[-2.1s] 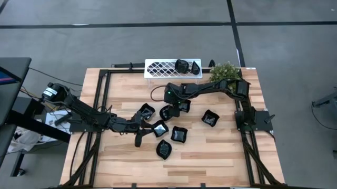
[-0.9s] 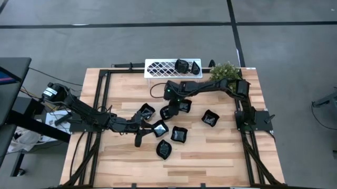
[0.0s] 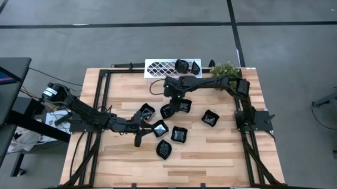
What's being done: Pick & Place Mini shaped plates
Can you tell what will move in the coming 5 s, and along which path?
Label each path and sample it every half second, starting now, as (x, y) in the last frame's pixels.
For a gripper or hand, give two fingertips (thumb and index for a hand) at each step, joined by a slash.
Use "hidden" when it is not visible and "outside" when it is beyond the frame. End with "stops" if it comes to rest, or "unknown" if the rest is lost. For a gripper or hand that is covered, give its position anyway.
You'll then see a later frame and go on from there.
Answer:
robot's right gripper: (170, 104)/(171, 101) (173, 112)/(173, 108) (169, 104)/(169, 100) (173, 113)/(174, 109) (181, 105)/(183, 102) (173, 104)/(175, 101) (171, 107)/(173, 103) stops

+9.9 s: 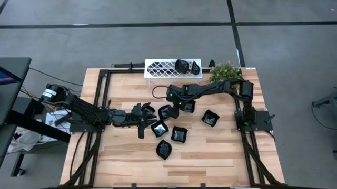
black rounded mini plate: (166, 112) (165, 112) (165, 113) (165, 113) (164, 113) (163, 113) (162, 113) (164, 115) (165, 112) (170, 103) (177, 87)
robot's right gripper: (170, 113)/(173, 108) (169, 112)/(172, 108) (170, 112)/(171, 109) (169, 113)/(170, 111) (168, 113)/(169, 110) (167, 112)/(168, 110) (167, 112)/(168, 110) (168, 111)/(168, 111) (169, 108)/(169, 108) (175, 99)/(175, 99) (183, 84)/(183, 84)

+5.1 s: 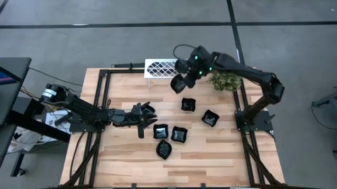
black rounded mini plate: (178, 84) (180, 69) (181, 66) stops
robot's left gripper: (157, 117)/(158, 120) (153, 103)/(154, 106) (143, 97)/(144, 100) (144, 98)/(145, 101) (144, 98)/(145, 101) (144, 98)/(145, 101) (144, 97)/(145, 100) (145, 101)/(146, 104) (148, 107)/(149, 110) stops
robot's right gripper: (184, 80)/(184, 80) (187, 65)/(187, 65) (188, 61)/(188, 61) (188, 59)/(188, 59) (188, 59)/(188, 59) (189, 58)/(191, 56) (190, 64)/(191, 61) (196, 102)/(198, 98) (190, 128)/(190, 125) (180, 148)/(179, 145) (175, 157)/(173, 154)

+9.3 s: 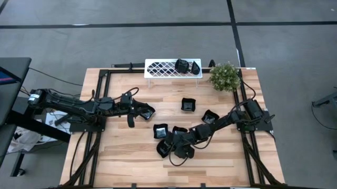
black leaf-shaped mini plate: (164, 149) (166, 147) (168, 146) (172, 133) (175, 103) (180, 74) (182, 64) stops
human hand: outside outside outside outside outside (228, 188)/(225, 186) (218, 188)/(211, 184) (220, 187)/(209, 178) stops
robot's right gripper: (171, 151)/(171, 151) (172, 151)/(172, 151) (174, 151)/(174, 151) (181, 138)/(181, 138) (181, 108)/(181, 108) (186, 77)/(186, 77) (187, 69)/(187, 69) stops

